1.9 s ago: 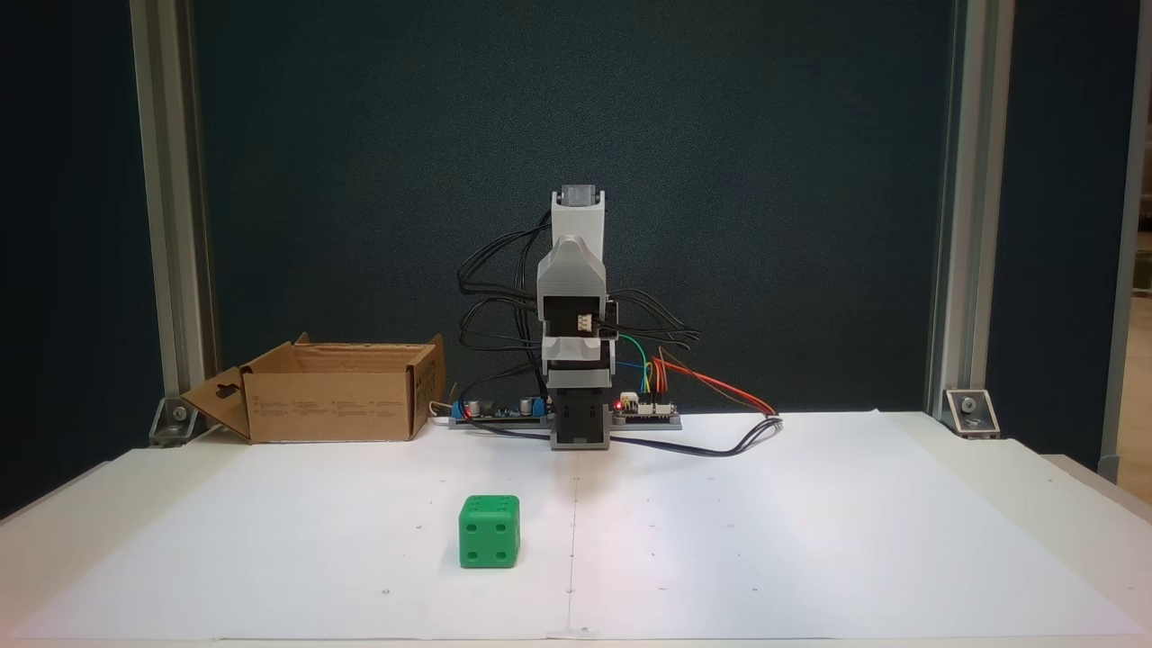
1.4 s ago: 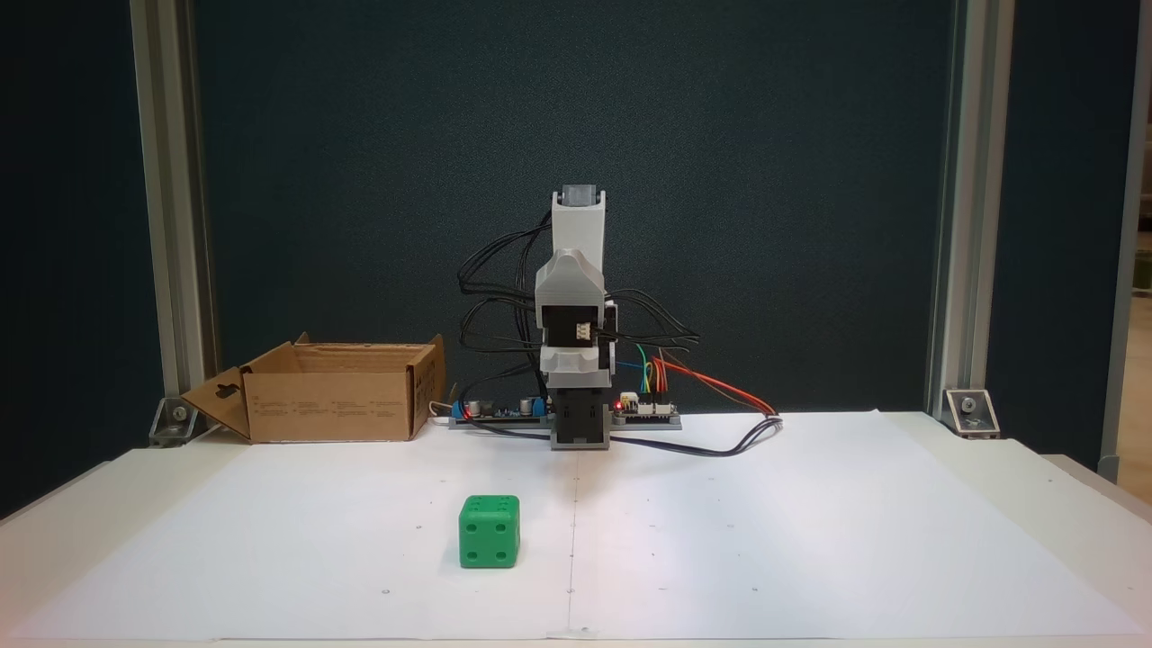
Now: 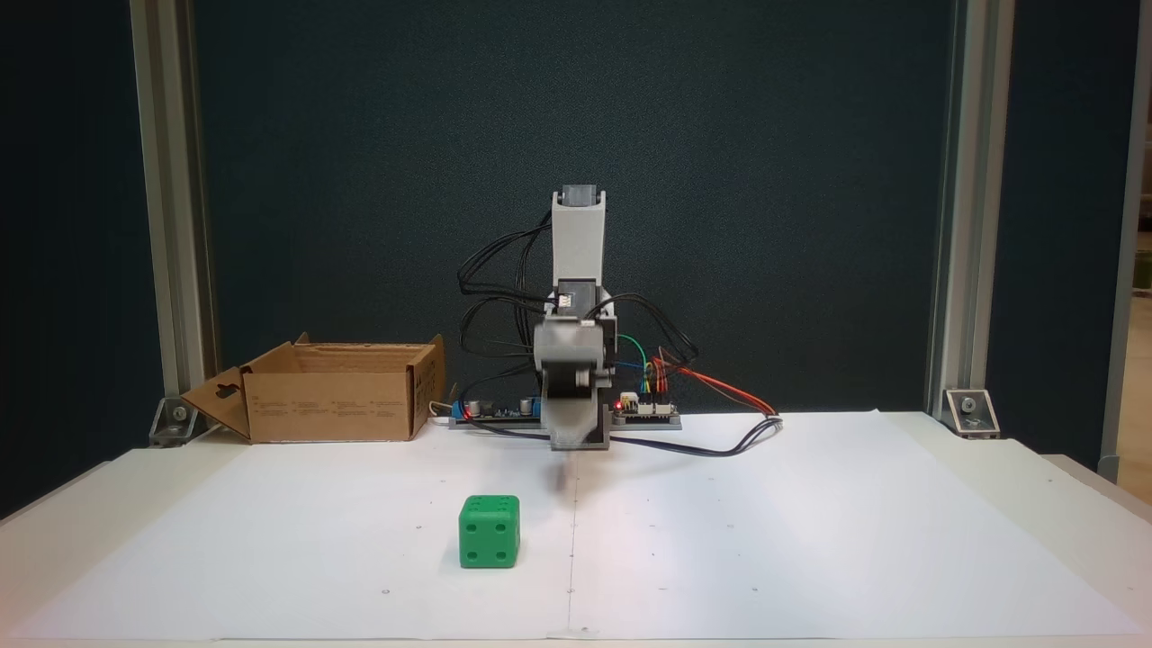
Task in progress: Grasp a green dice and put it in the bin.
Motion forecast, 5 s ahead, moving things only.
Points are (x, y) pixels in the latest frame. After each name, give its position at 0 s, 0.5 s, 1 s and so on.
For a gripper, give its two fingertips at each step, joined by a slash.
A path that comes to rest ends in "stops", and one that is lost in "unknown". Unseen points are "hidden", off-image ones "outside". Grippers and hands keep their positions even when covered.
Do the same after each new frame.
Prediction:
gripper: (576, 334)/(577, 405) (523, 313)/(533, 376) (517, 379)/(537, 390) (511, 369)/(532, 363) (519, 429)/(534, 408) (501, 459)/(516, 433) (483, 473)/(502, 444) (477, 498)/(498, 468) (475, 545)/(496, 514) (478, 560)/(499, 524) (480, 573)/(500, 534)

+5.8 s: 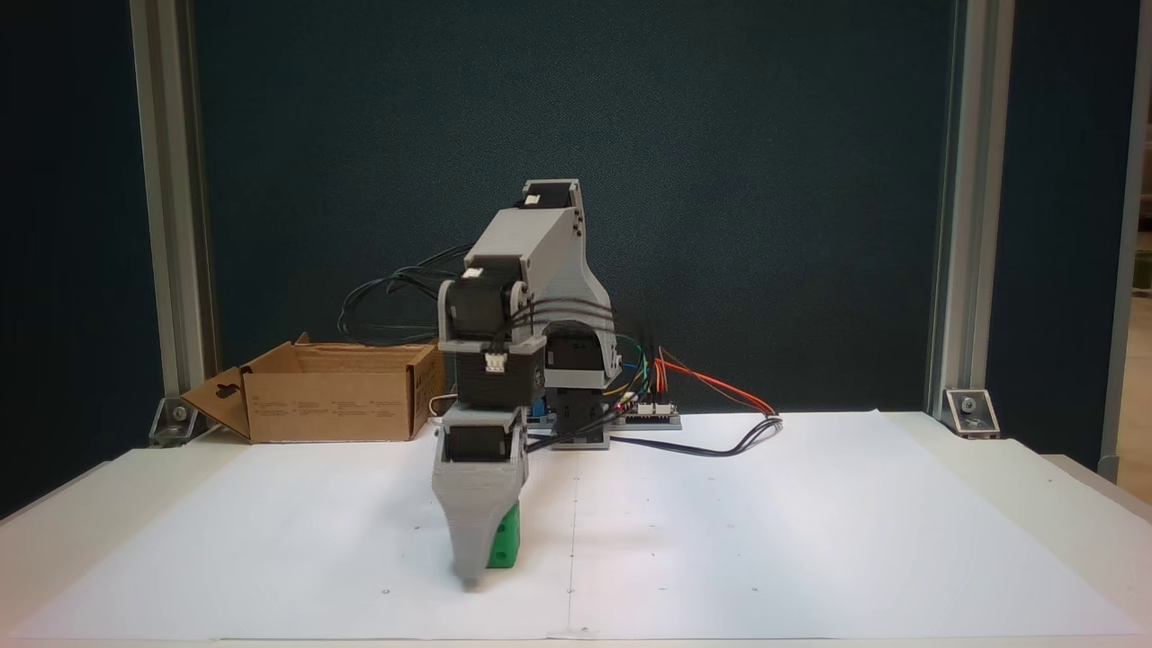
green dice: (490, 531) (495, 500) (474, 414) (406, 281) (334, 297) (338, 362) hidden hidden hidden hidden hidden
gripper: (477, 606)/(495, 565) (478, 598)/(488, 579) (488, 370)/(499, 370) (348, 287)/(380, 296) (301, 298)/(328, 307) (289, 353)/(335, 363) (228, 171)/(275, 222) (417, 131)/(455, 207) (564, 316)/(579, 376) (566, 303)/(580, 376) (564, 280)/(577, 356)

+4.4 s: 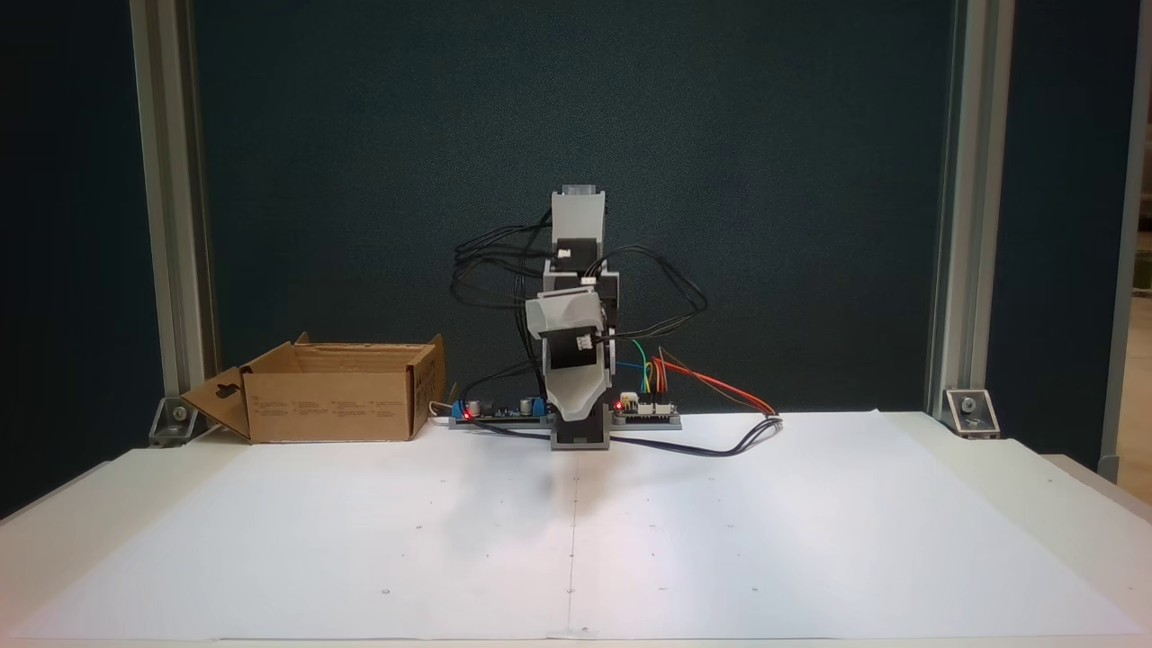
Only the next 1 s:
gripper: (566, 310)/(580, 380) (567, 293)/(580, 368) (561, 240)/(573, 314)

